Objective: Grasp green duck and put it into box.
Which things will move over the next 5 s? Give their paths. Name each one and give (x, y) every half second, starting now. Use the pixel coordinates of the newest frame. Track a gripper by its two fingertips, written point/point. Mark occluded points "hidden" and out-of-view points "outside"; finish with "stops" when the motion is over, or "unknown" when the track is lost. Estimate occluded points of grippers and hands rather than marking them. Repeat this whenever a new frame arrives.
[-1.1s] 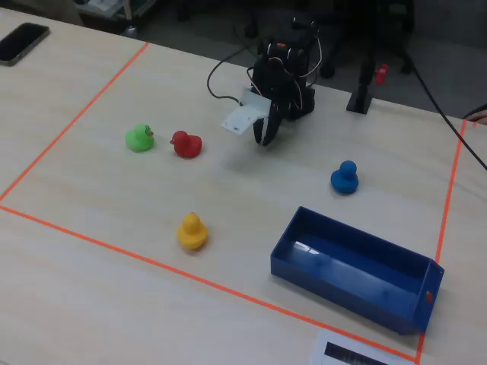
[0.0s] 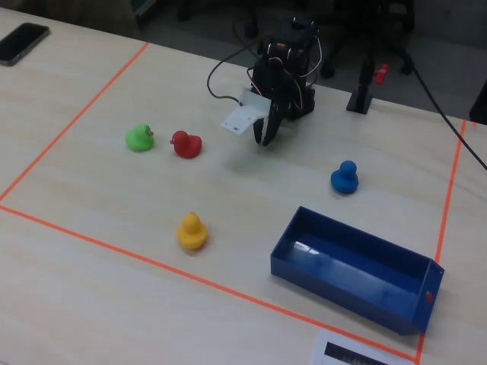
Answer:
green rubber duck: (139, 138) (139, 138) (139, 138) (139, 138) (139, 138) (139, 138) (139, 138) (136, 134) (159, 132) (266, 146) (328, 195)
gripper: (260, 144)/(262, 145) (260, 144)/(262, 145) (253, 142)/(256, 144) (157, 94)/(167, 111) (122, 113)/(129, 136) (135, 124)/(144, 147) (130, 130)/(138, 153) (130, 134)/(135, 149) (133, 140)/(134, 143) (284, 155)/(288, 157) (329, 206)/(333, 207)

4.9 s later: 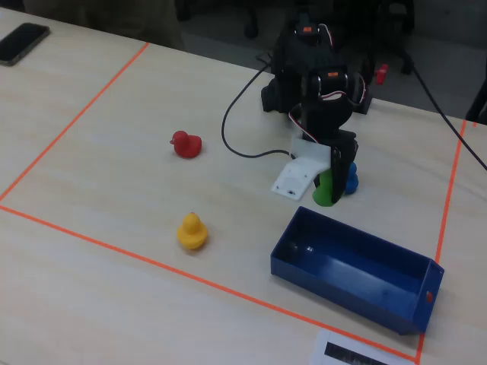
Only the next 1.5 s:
green rubber duck: (326, 189) (340, 224) (366, 267) (368, 262)
gripper: (324, 199)/(329, 200) (336, 231)/(340, 232) (318, 239)/(348, 250) (268, 155)/(268, 155)

